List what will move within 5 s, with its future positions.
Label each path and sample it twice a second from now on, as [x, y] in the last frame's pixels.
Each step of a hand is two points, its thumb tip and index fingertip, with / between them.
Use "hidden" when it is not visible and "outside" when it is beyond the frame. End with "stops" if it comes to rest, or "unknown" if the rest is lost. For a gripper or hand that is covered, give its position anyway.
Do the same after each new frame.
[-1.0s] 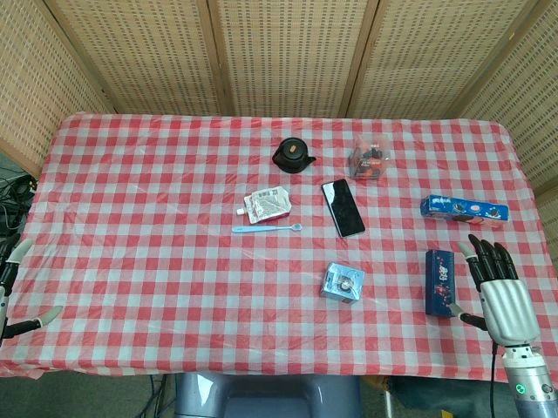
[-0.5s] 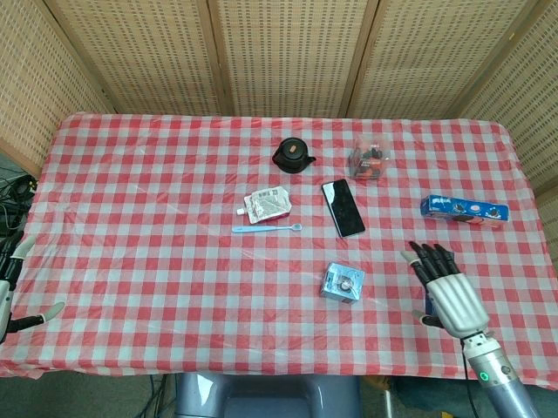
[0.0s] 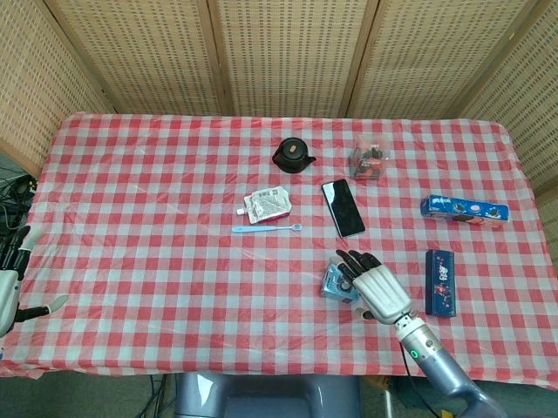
small light blue box: [342, 283] [342, 283] [334, 284] [320, 307] [324, 298] [324, 290] [325, 290] [325, 286] [316, 280] [319, 297] [321, 291]
right robot hand: [357, 310]/[330, 258] [344, 301]/[328, 261] [337, 301]/[323, 259] [324, 315]/[310, 281] [326, 300]/[308, 247] [330, 298]/[303, 238] [331, 321]/[307, 272] [329, 307]/[308, 270] [318, 296]/[305, 263] [317, 301]/[309, 273] [318, 293]/[308, 256]

